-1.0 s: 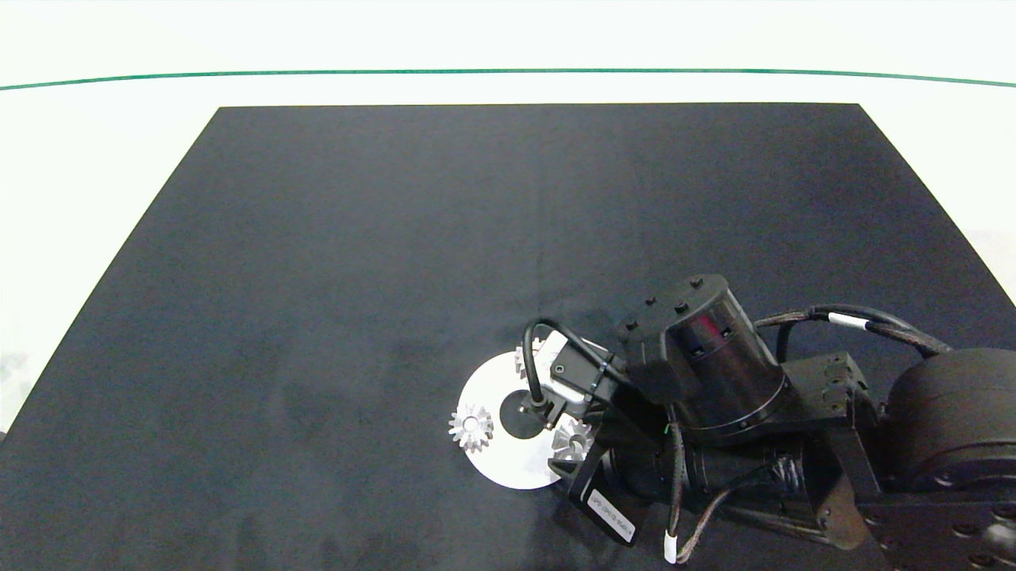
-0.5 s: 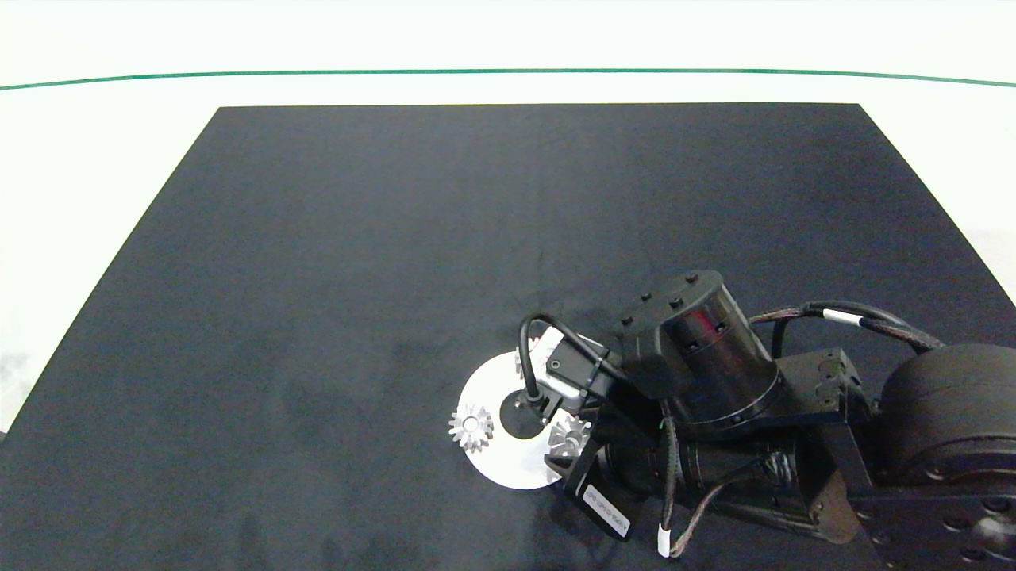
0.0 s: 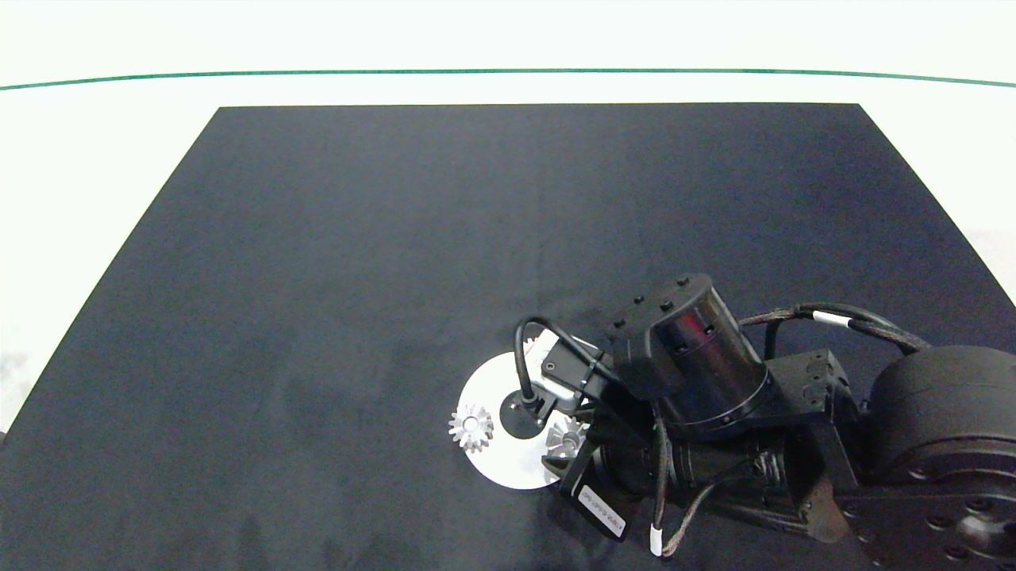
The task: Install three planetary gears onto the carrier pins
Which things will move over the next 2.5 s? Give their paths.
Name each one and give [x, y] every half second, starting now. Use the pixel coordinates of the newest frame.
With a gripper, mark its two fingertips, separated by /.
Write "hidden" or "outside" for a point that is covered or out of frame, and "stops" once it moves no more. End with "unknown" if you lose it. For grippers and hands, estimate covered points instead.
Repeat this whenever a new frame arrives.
robot's right gripper: [557, 434]/[557, 434] [556, 436]/[556, 436] [555, 439]/[555, 439] [527, 488]/[579, 398] [533, 471]/[589, 381] [722, 367]/[803, 291]

